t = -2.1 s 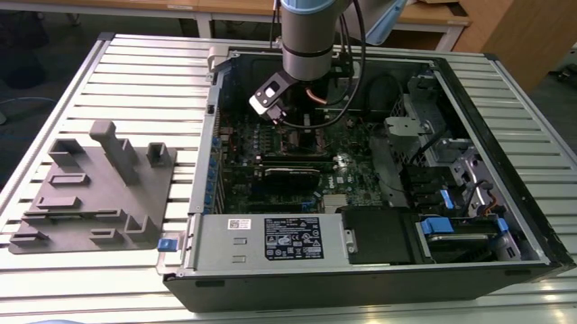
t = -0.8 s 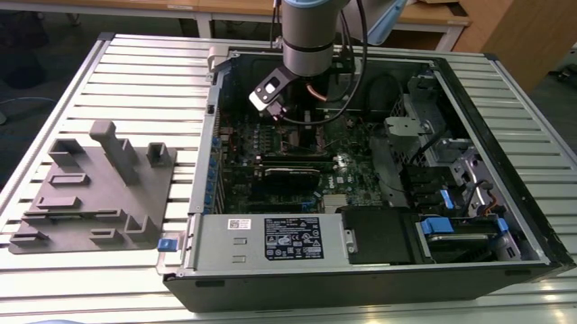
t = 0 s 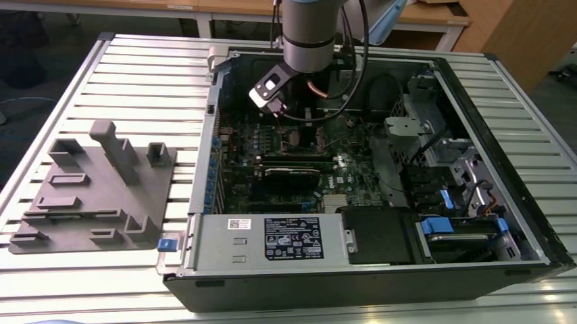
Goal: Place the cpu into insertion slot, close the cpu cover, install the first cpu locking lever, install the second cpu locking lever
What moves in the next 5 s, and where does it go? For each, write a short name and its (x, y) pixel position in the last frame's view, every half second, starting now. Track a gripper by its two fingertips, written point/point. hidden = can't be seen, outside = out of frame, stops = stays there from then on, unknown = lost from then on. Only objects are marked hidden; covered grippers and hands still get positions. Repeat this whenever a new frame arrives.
gripper: (306, 152)/(304, 133) (306, 151)/(304, 134) (305, 147)/(304, 139) (305, 144)/(305, 142) stops

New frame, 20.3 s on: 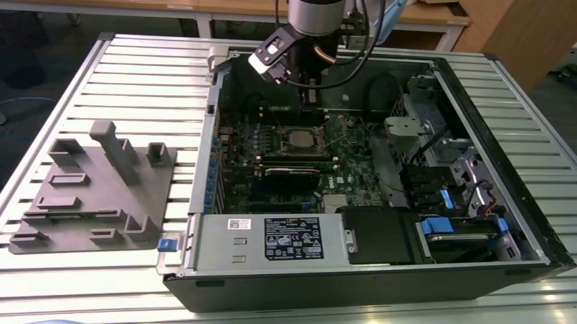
gripper: (306, 124)/(306, 123) (309, 124)/(309, 123) (314, 124)/(314, 123) (315, 124)/(315, 123) (317, 124)/(317, 123) (318, 124)/(318, 123) (319, 124)/(319, 123) (323, 124)/(323, 123) (324, 124)/(324, 123) (328, 124)/(328, 123) (330, 124)/(330, 123)

